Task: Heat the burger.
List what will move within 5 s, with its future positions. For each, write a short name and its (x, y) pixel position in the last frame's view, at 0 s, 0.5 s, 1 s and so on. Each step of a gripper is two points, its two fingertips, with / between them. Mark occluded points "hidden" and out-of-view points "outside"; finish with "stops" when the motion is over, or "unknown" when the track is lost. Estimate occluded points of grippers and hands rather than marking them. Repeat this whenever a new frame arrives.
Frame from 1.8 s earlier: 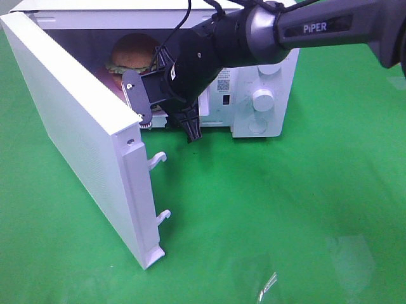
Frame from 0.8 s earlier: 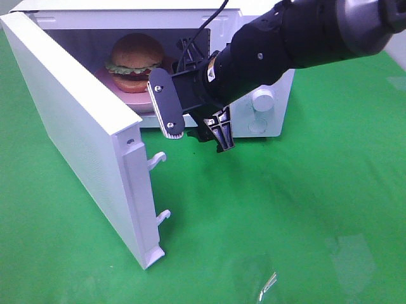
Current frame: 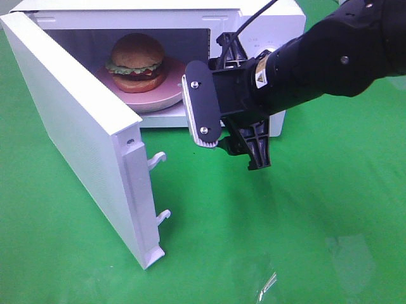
right gripper: (215, 143)/(207, 89) (240, 159)/(238, 97) (281, 174)/(293, 101) outside outside outside outside outside outside outside outside

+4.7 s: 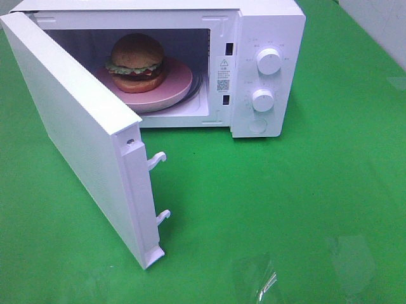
white microwave door: (81, 133) (81, 133) (81, 133) (81, 133) (81, 133) (81, 133) (81, 133) (81, 133) (81, 133) (81, 133) (118, 106)
left gripper: outside outside outside outside outside outside outside outside outside (48, 94)/(51, 99) (93, 88)/(96, 92)

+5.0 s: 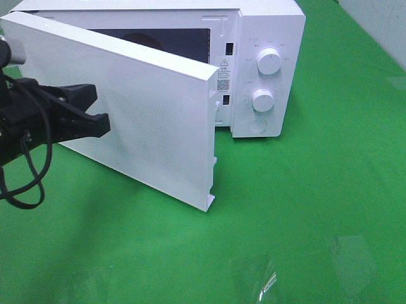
white microwave door: (118, 106) (129, 85) (131, 80) (131, 79) stops
left gripper: (93, 88)/(96, 92) (150, 73)/(154, 77) (184, 51)/(188, 54) (213, 55)/(216, 58) (228, 55)/(232, 57) (239, 52)/(244, 54) (217, 58)/(221, 62) (153, 85)/(154, 91) (101, 106)/(100, 115) outside outside

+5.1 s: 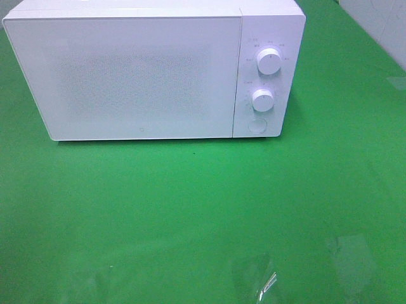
right gripper: outside outside outside outside outside outside outside outside outside (405, 52)/(385, 53) (405, 67)/(354, 67)

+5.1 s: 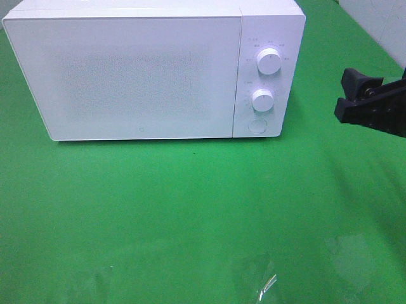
right gripper: (405, 71)/(346, 71) (362, 111)/(300, 110) (324, 114)/(262, 113) (306, 100)/(251, 99) (294, 92)/(245, 92) (287, 90)/(241, 90) (282, 93)/(238, 92) (279, 97)/(240, 96) (272, 98)/(251, 96) (272, 100)/(252, 95) (268, 106)/(255, 92)

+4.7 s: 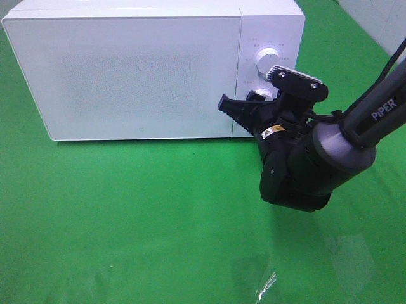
right gripper: (271, 103)/(253, 94) (266, 109)/(257, 91) (262, 109)/(259, 90) (259, 109)/(260, 90) (258, 109)/(261, 89) (244, 122)/(246, 87) (238, 118)/(236, 75) (245, 124)/(234, 82) (226, 120)/(217, 101) (220, 145)/(217, 133) (290, 201)/(285, 187)

